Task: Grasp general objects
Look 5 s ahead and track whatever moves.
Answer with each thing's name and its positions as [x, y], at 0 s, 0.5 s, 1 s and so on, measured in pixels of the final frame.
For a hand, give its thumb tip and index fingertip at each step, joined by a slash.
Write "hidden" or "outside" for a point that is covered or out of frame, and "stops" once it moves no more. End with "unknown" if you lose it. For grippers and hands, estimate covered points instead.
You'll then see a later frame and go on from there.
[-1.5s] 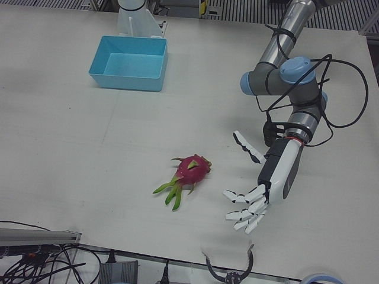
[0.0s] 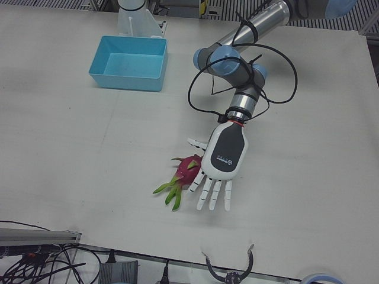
pink dragon fruit with green leaves: [188, 175] [188, 175] [187, 174] [186, 172] [185, 171] [184, 170] [182, 169] [163, 150] [143, 126] [131, 99] [136, 84]
white five-fingered robot hand: [188, 140]/[189, 191] [188, 143]/[190, 192] [188, 145]/[191, 193] [188, 147]/[194, 189] [188, 148]/[197, 184] [189, 150]/[199, 181] [189, 151]/[198, 178] [171, 132]/[175, 161] [153, 110]/[151, 139] [141, 84]/[131, 107] [142, 69]/[128, 84]

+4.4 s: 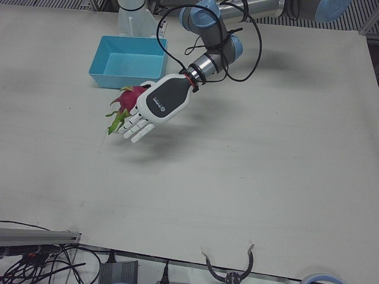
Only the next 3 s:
pink dragon fruit with green leaves: [129, 103] [135, 88] [140, 74] [138, 63] [128, 58] stops
white five-fingered robot hand: [140, 89]/[132, 114] [141, 74]/[129, 91] [142, 59]/[125, 68] [140, 43]/[116, 46] [133, 32]/[103, 39] [130, 38]/[102, 71] [127, 44]/[101, 103]

